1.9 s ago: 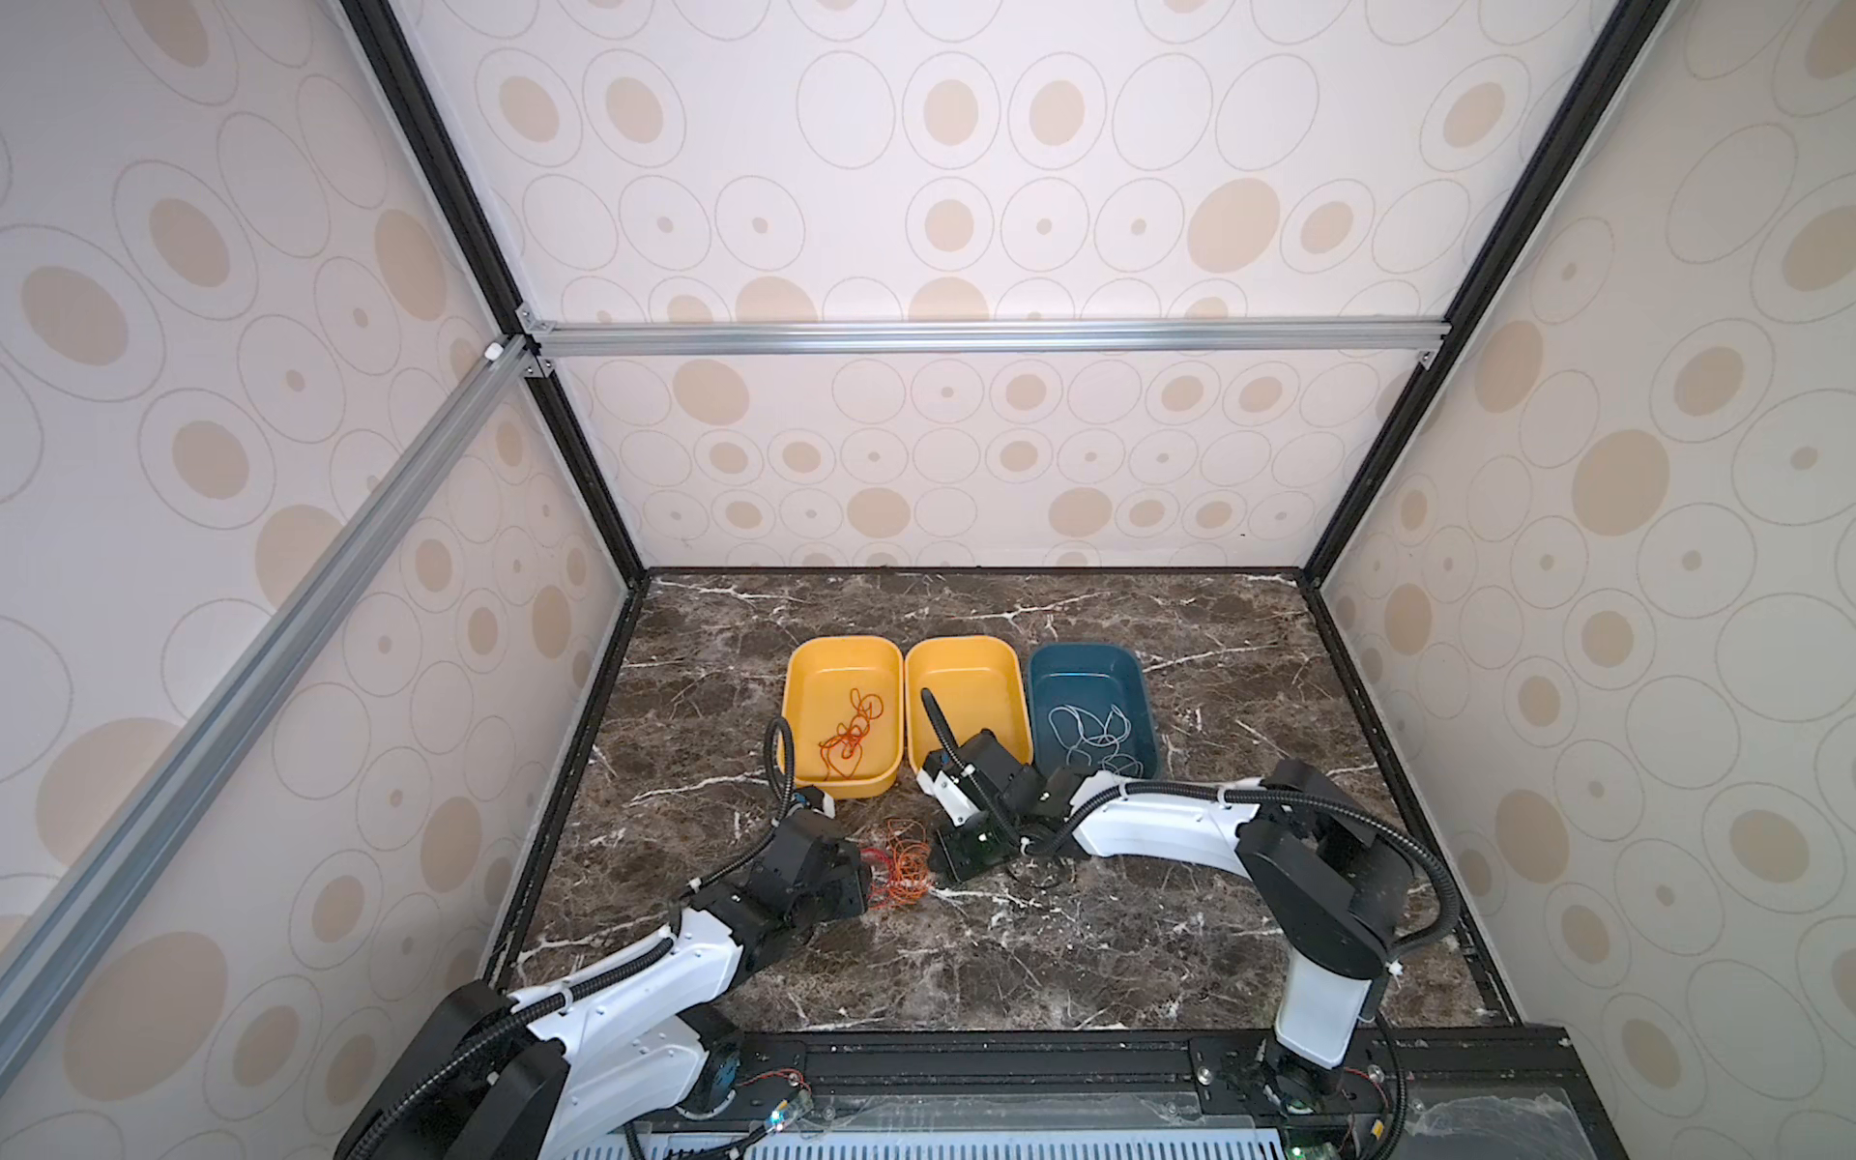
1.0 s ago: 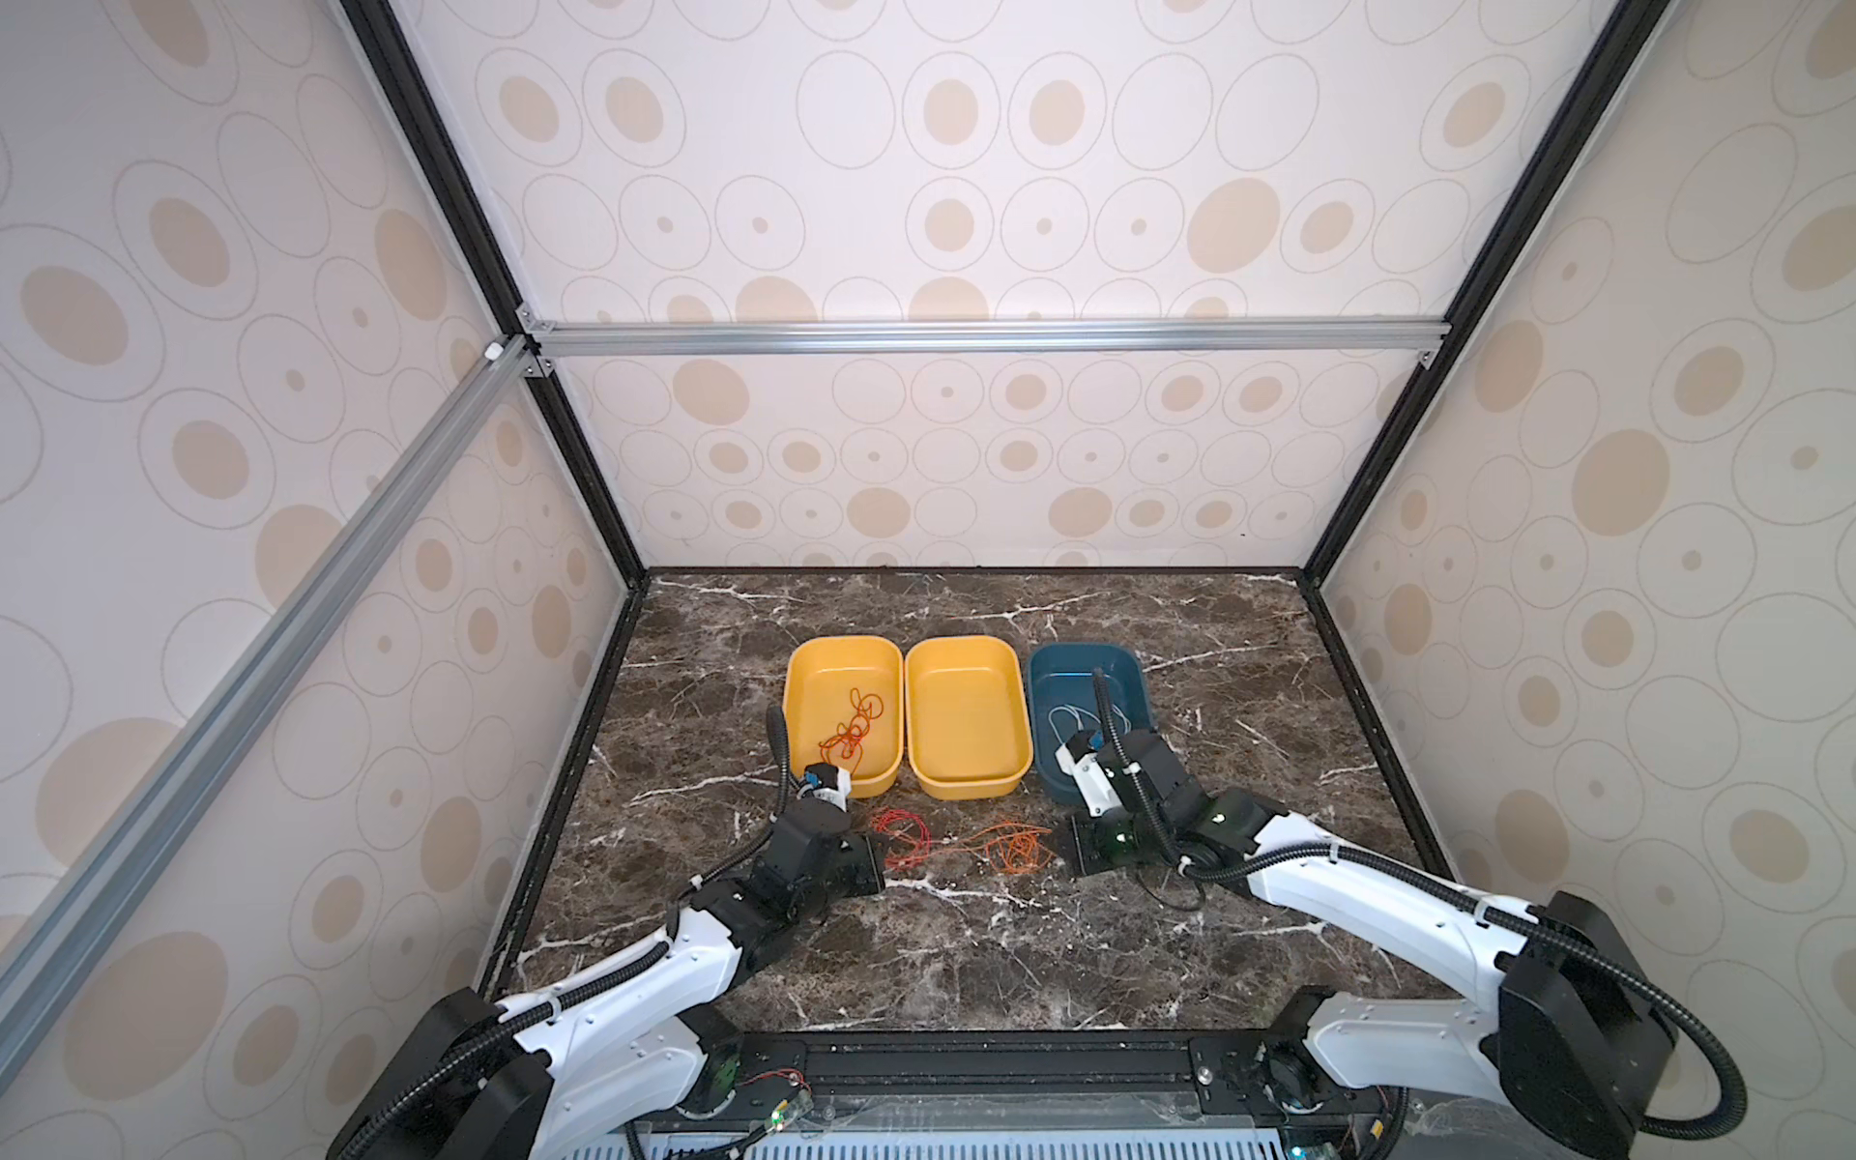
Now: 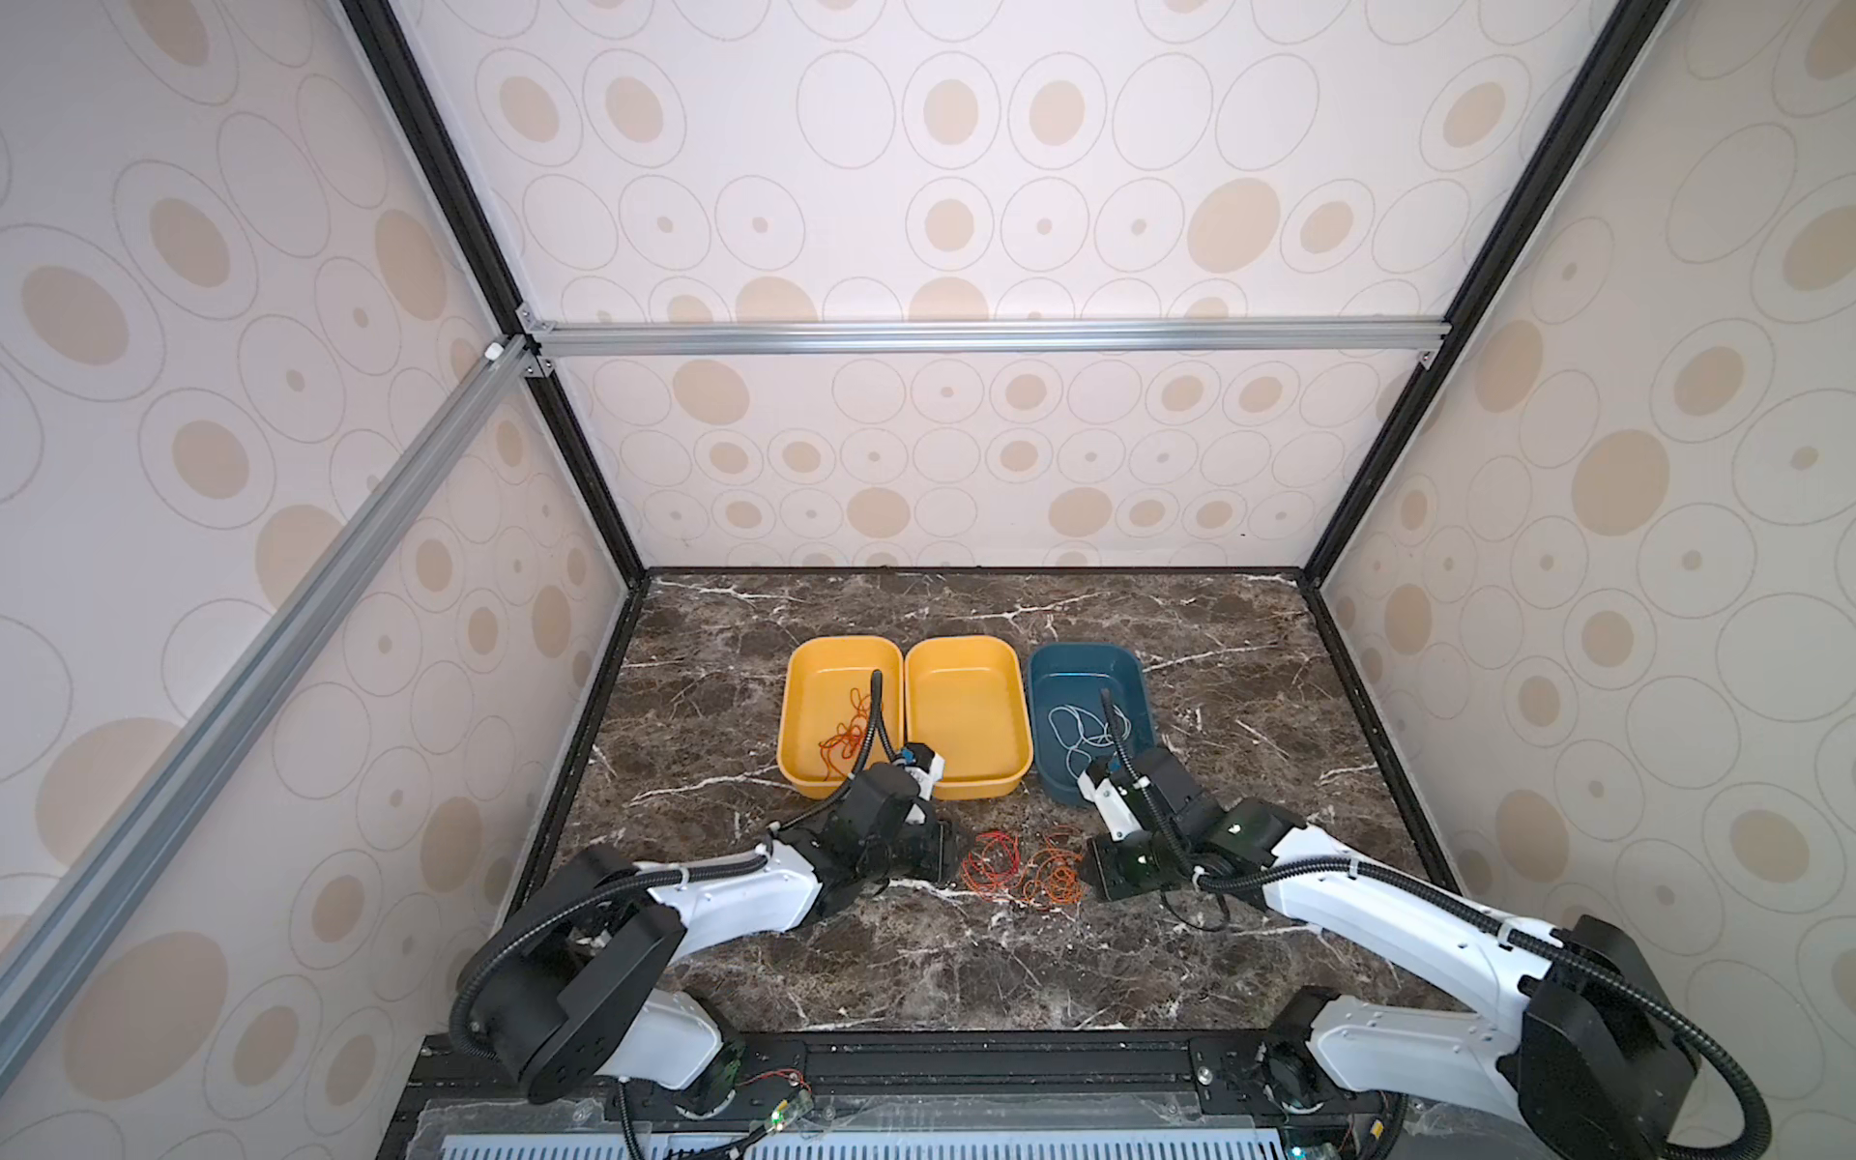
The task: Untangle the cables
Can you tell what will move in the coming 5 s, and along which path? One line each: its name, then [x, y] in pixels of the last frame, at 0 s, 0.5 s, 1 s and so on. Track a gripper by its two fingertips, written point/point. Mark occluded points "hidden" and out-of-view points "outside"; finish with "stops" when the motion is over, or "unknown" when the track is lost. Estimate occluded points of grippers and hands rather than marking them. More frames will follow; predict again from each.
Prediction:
red cable: [992, 861] [995, 861] [995, 850] [989, 841] [950, 822] [929, 814] [916, 803] [916, 789] stops
orange cable: [1050, 873] [1050, 873] [1050, 873] [1079, 864] [1113, 867] [1114, 867] [1056, 876] stops
orange cable: [1053, 879] [1053, 879] [1053, 879] [1085, 873] [1121, 873] [1122, 873] [1064, 882] stops
robot's left gripper: [948, 838]/[975, 841] [970, 834]/[990, 839] [980, 832]/[980, 832] [968, 819]/[968, 819] [928, 807]/[928, 807] [891, 795]/[891, 795] [888, 785]/[888, 785] [888, 770]/[889, 770] [895, 756]/[895, 756] [889, 747]/[889, 747] [853, 731]/[853, 731]
robot's right gripper: [1080, 872]/[1083, 871] [1074, 874]/[1077, 874] [1077, 872]/[1078, 871] [1123, 863]/[1123, 863] [1170, 857]/[1171, 857] [1185, 854]/[1185, 854] [1078, 874]/[1080, 874] [1014, 880]/[1041, 867] [954, 850]/[975, 840] [933, 841]/[935, 840] [969, 881]/[969, 881]

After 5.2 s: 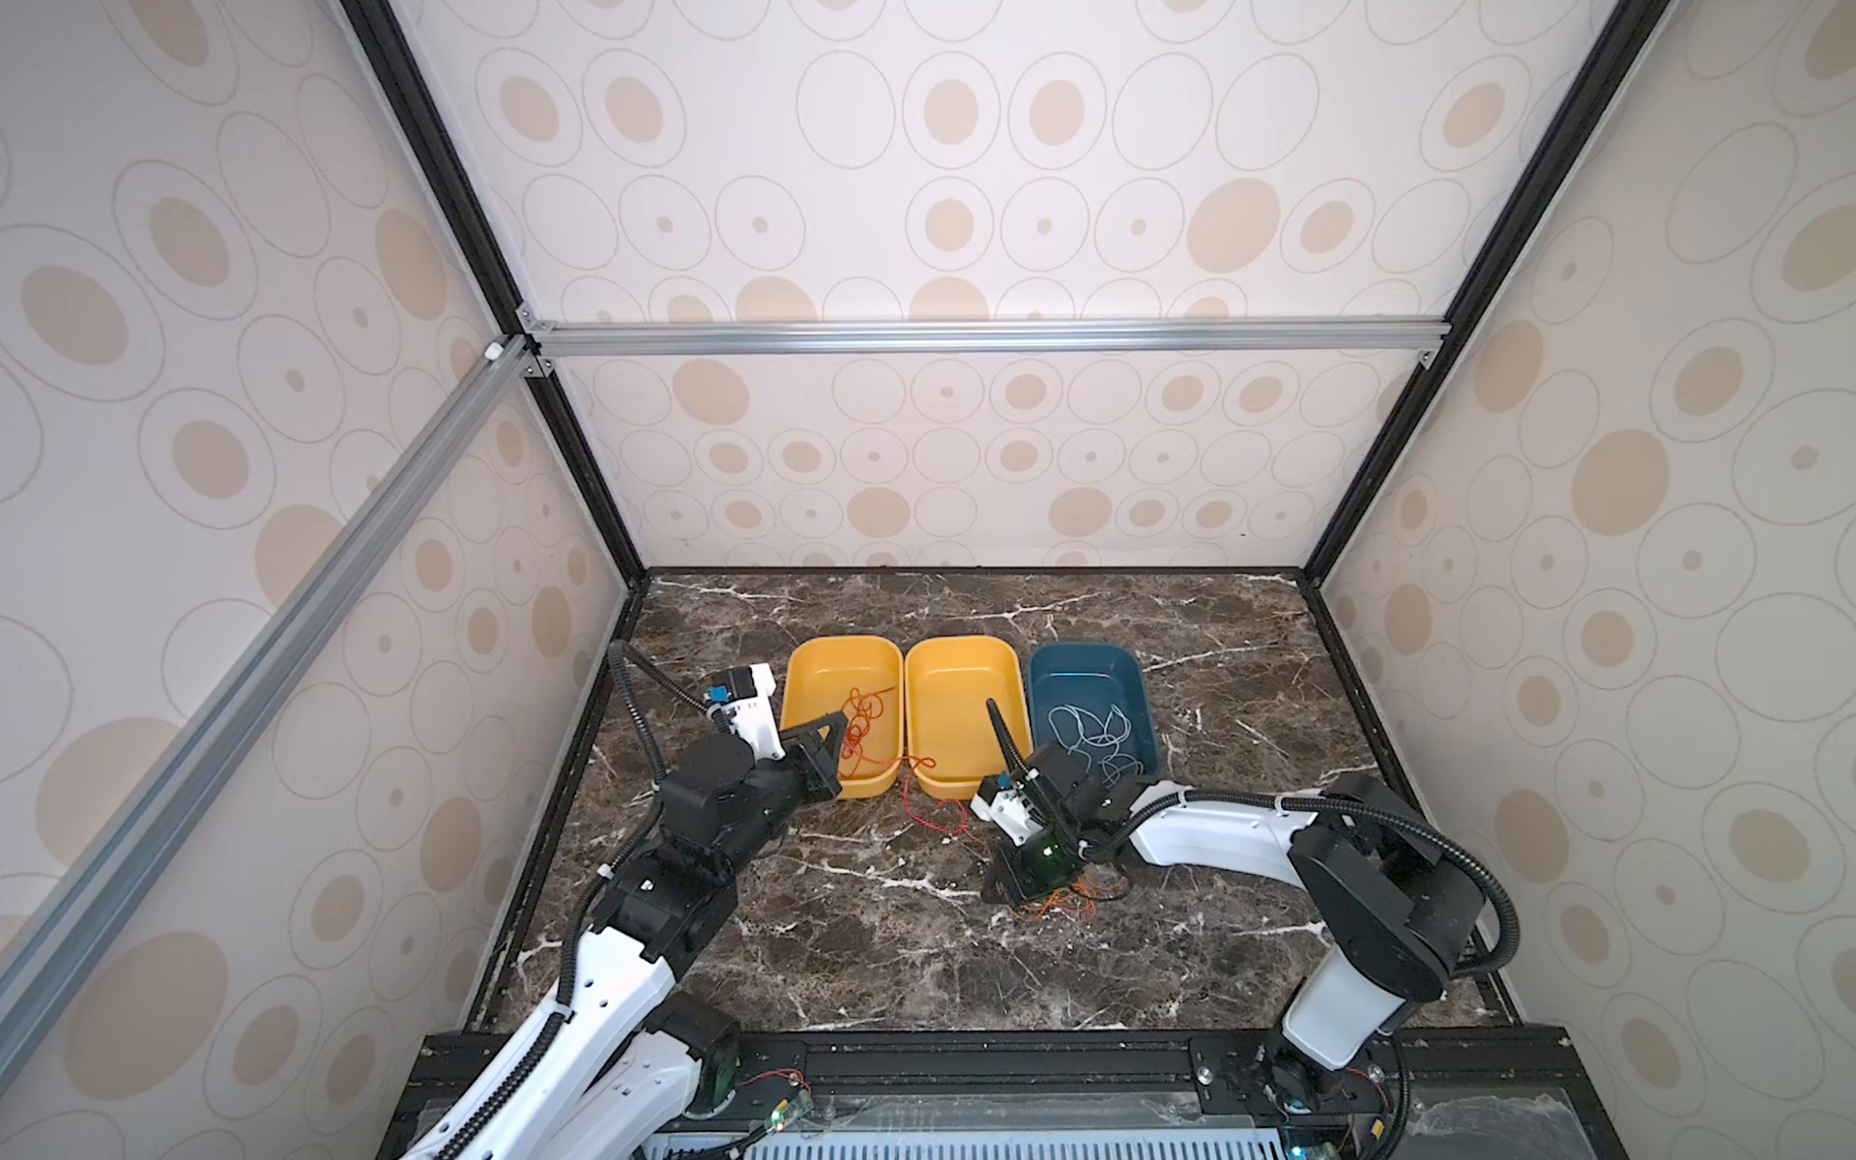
red cable: [922, 789] [885, 753] [872, 729] [864, 730] [855, 726] stops
robot's left gripper: [840, 718]/[840, 718] [837, 711]/[837, 711] [844, 717]/[844, 717] [843, 713]/[844, 712] [820, 691]/[820, 691] [816, 681]/[825, 677] [801, 685]/[836, 670] [891, 728]/[926, 726] [909, 804]/[941, 803] [905, 818]/[937, 817] [906, 827]/[938, 826]
robot's right gripper: [986, 898]/[986, 898] [998, 915]/[998, 915] [994, 900]/[1015, 889] [999, 855]/[1025, 840] [1012, 848]/[1040, 835] [1019, 841]/[1047, 829] [1030, 835]/[1061, 826] [1047, 857]/[1081, 850] [1035, 875]/[1064, 868] [998, 850]/[1018, 845] [1000, 844]/[1000, 844]

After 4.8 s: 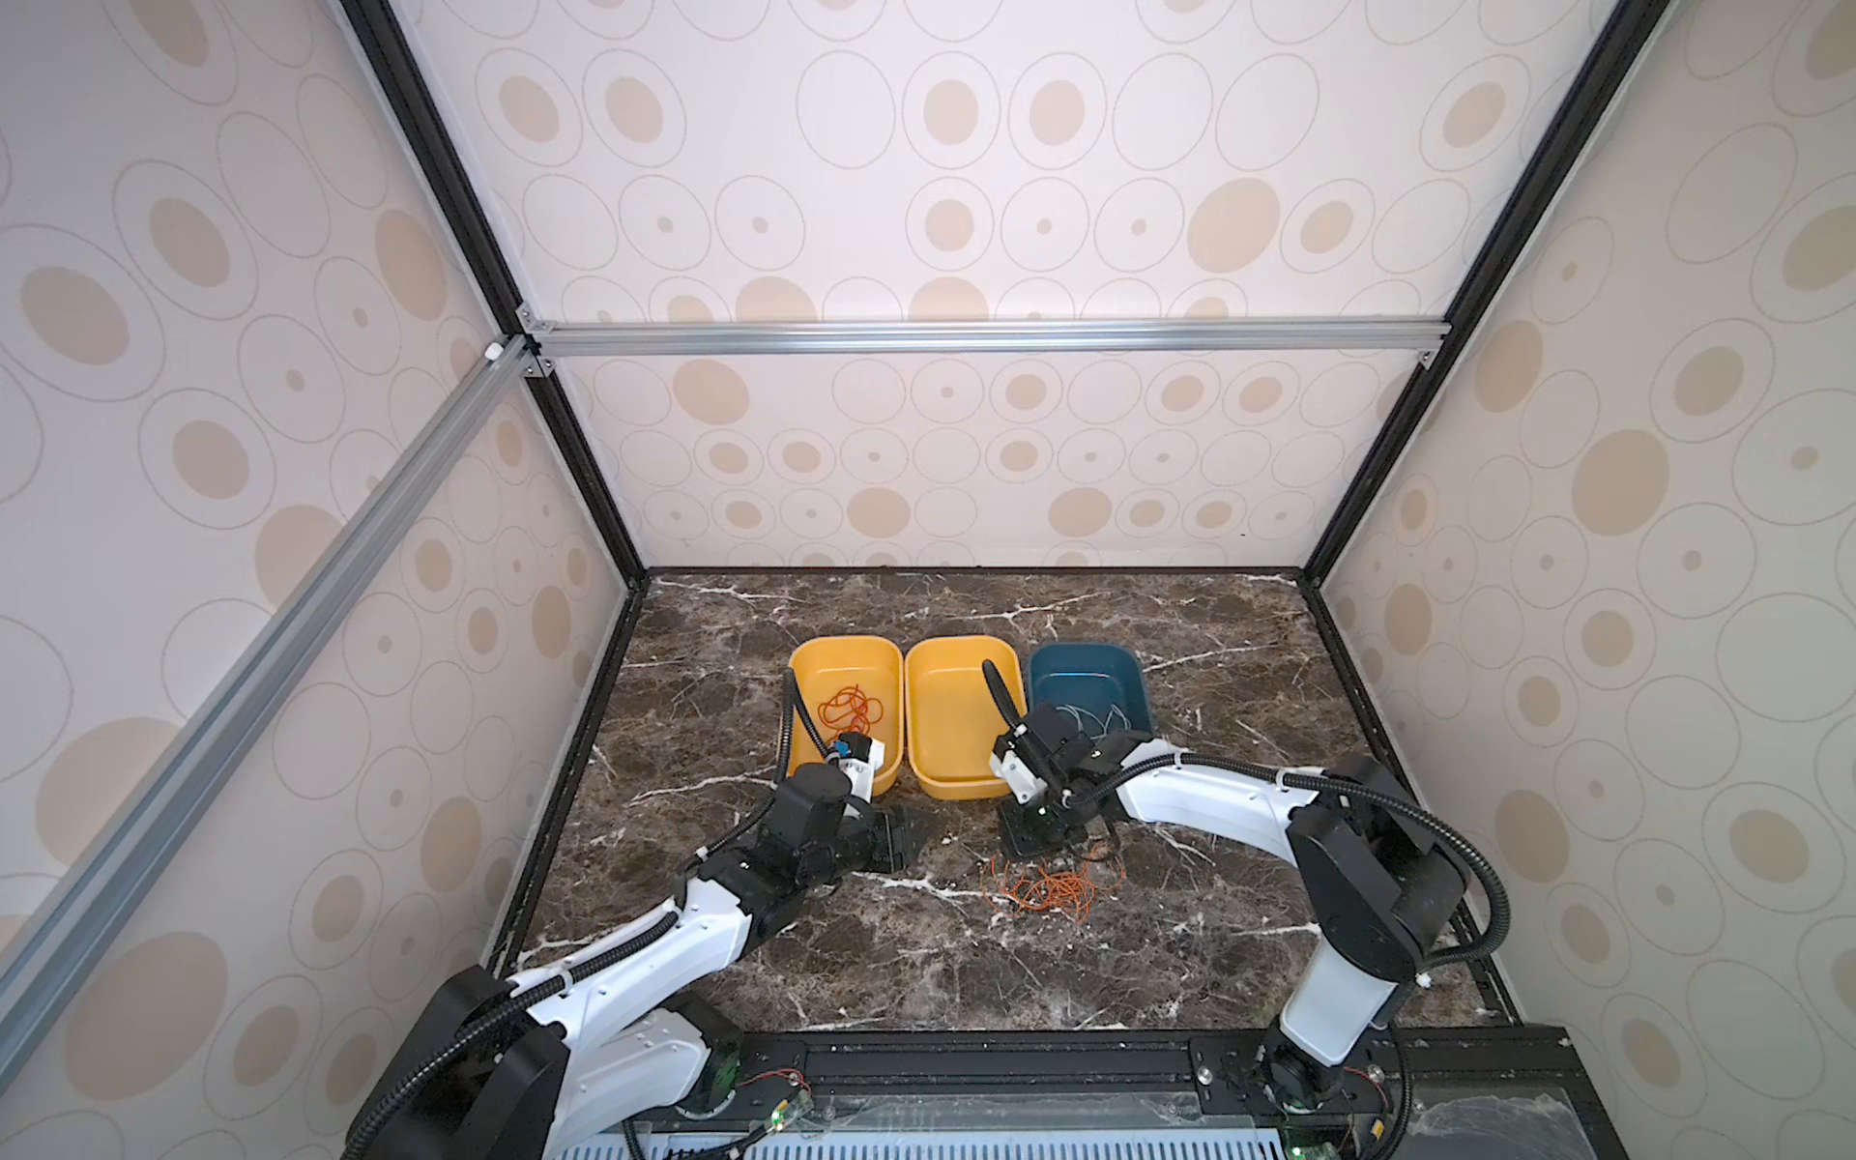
orange cable: [1041, 882] [1041, 882] [1041, 882] [1039, 882] [1034, 877] [1027, 872] [1025, 866] [1015, 860] [1022, 843] [1048, 831] [1037, 836]
orange cable: [1056, 887] [1056, 887] [1056, 887] [1056, 887] [1053, 887] [1046, 883] [1042, 878] [1035, 876] [1048, 864] [1082, 853] [1069, 855]
robot's left gripper: [904, 823]/[936, 821] [927, 835]/[958, 838] [950, 848]/[974, 853] [980, 838]/[980, 838] [974, 831]/[974, 831] [971, 801]/[971, 801] [966, 770]/[966, 770] [963, 770]/[963, 770] [942, 758]/[942, 758] [888, 748]/[888, 748] [848, 748]/[848, 747]
robot's right gripper: [1004, 851]/[1004, 851] [996, 832]/[996, 832] [989, 832]/[989, 832] [987, 833]/[988, 833] [1019, 819]/[1037, 813] [1056, 864]/[1077, 857] [1066, 862]/[1085, 857] [1054, 864]/[1061, 863] [1081, 845]/[1081, 845] [1129, 828]/[1129, 828] [1130, 833]/[1131, 833]

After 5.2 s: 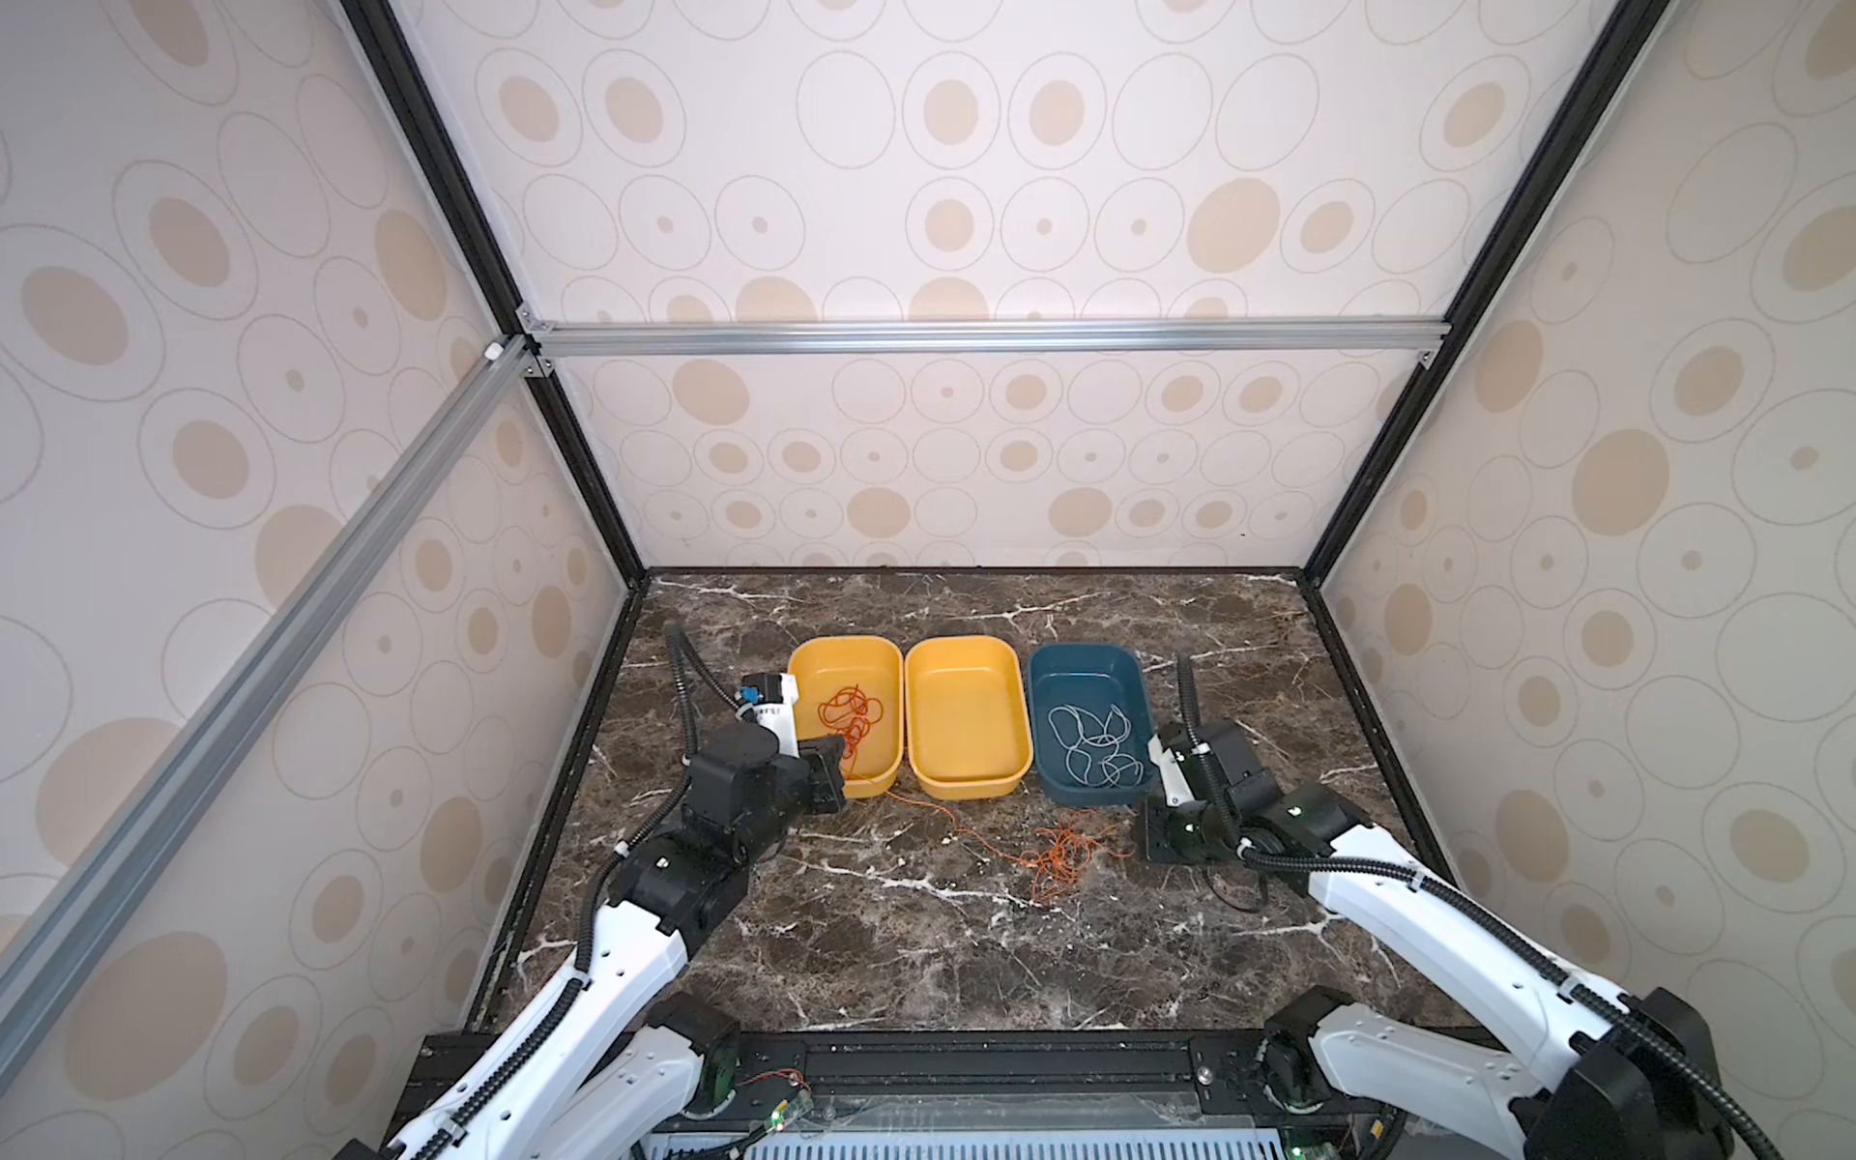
orange cable: [1032, 838] [1019, 827] [1002, 830] [982, 820] [981, 800] [998, 797] [905, 784] [890, 795] [876, 784] stops
orange cable: [1064, 855] [1079, 839] [1069, 849] [1042, 849] [1042, 839] [1076, 841] [940, 836] [914, 829] [899, 835] [900, 841] [902, 851]
robot's left gripper: [839, 740]/[839, 740] [778, 703]/[778, 703] [745, 697]/[745, 697] [806, 680]/[806, 680] [831, 645]/[831, 645] [801, 633]/[801, 633] [794, 640]/[794, 640] [828, 630]/[828, 630] [827, 604]/[827, 604] stops
robot's right gripper: [1135, 833]/[1135, 833] [1174, 842]/[1175, 842] [1169, 862]/[1169, 862] [1106, 859]/[1127, 858] [1082, 823]/[1121, 820] [1142, 861]/[1187, 866] [1135, 843]/[1170, 851] [1010, 814]/[1038, 809] [932, 812]/[954, 799] [881, 791]/[900, 776] [917, 800]/[936, 788]

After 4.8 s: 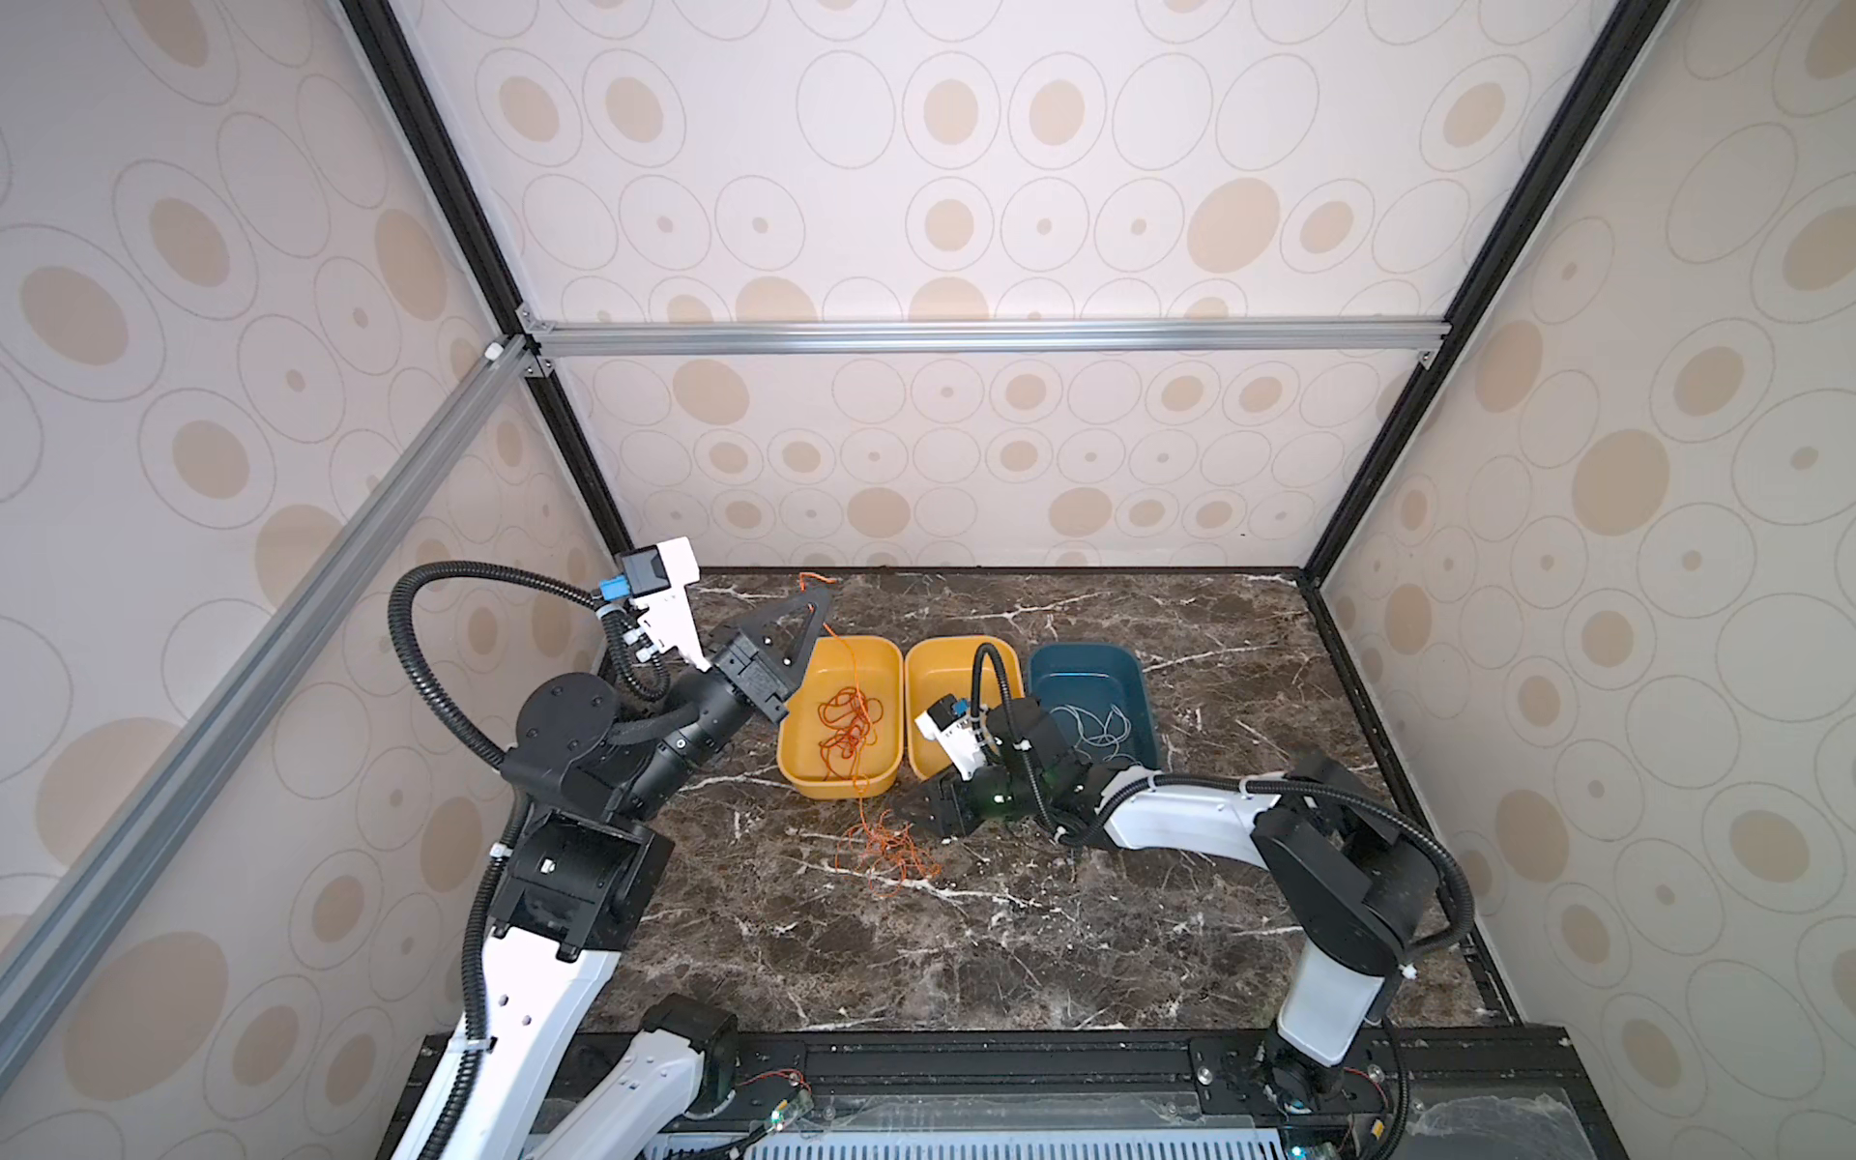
orange cable: [873, 783] [873, 783] [874, 787] [886, 797] [916, 821] [940, 841] [922, 850] [928, 861] stops
orange cable: [902, 850] [902, 853] [903, 855] [917, 865] [954, 884] [960, 890] [960, 890] [948, 896] stops
robot's left gripper: [824, 596]/[824, 596] [830, 598]/[830, 598] [833, 598]/[833, 598] [834, 606]/[834, 606] [849, 638]/[849, 638] [866, 718]/[866, 718] [814, 774]/[814, 774] [756, 877]/[772, 857] [812, 828]/[835, 809] [896, 856]/[916, 852] [894, 857]/[913, 854]
robot's right gripper: [896, 809]/[914, 795] [913, 818]/[928, 802] [888, 862]/[898, 848] [902, 848]/[902, 848] [942, 824]/[942, 823] [973, 841]/[973, 841] [958, 867]/[958, 867] [934, 872]/[934, 872] stops

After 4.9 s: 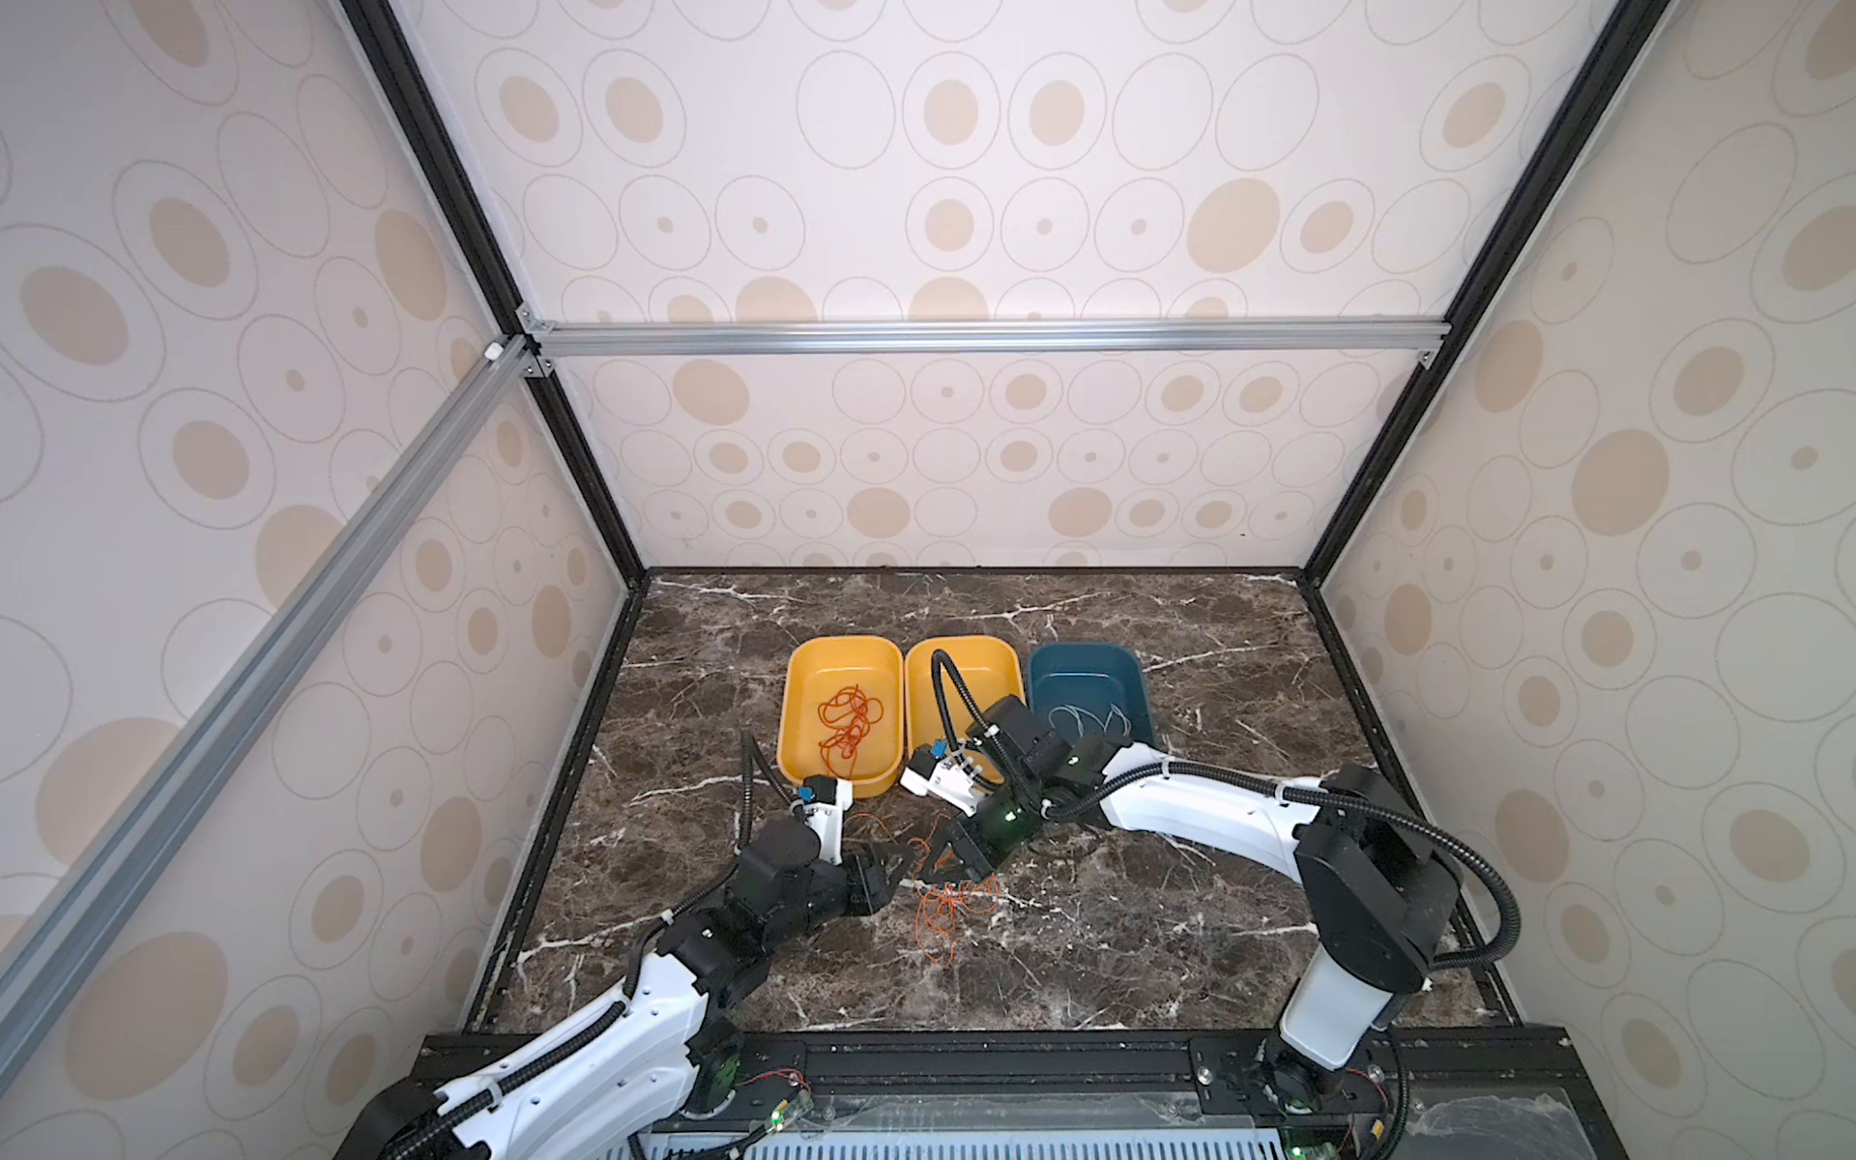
orange cable: [931, 867] [923, 875] [919, 868] [915, 859] [911, 850] [905, 847] [899, 829] [853, 815] [868, 808] [908, 750] [958, 651]
orange cable: [942, 905] [935, 910] [934, 909] [934, 907] [934, 905] [937, 905] [977, 896] [1079, 884] [1098, 887] stops
robot's left gripper: [894, 858]/[913, 855] [902, 853]/[919, 851] [907, 842]/[907, 842] [888, 827]/[888, 827] [885, 825]/[885, 825] [887, 822]/[887, 822] [866, 806]/[866, 806] [829, 808]/[829, 808] [838, 804]/[838, 804] [884, 717]/[884, 717] [940, 586]/[940, 586]
robot's right gripper: [924, 877]/[924, 877] [918, 874]/[918, 874] [917, 876]/[922, 871] [952, 877]/[970, 862] [934, 872]/[952, 858] [914, 868]/[921, 863] [964, 876]/[964, 876] [1073, 853]/[1073, 853] [1102, 861]/[1109, 861] [1089, 834]/[1121, 832] [1097, 825]/[1131, 822]

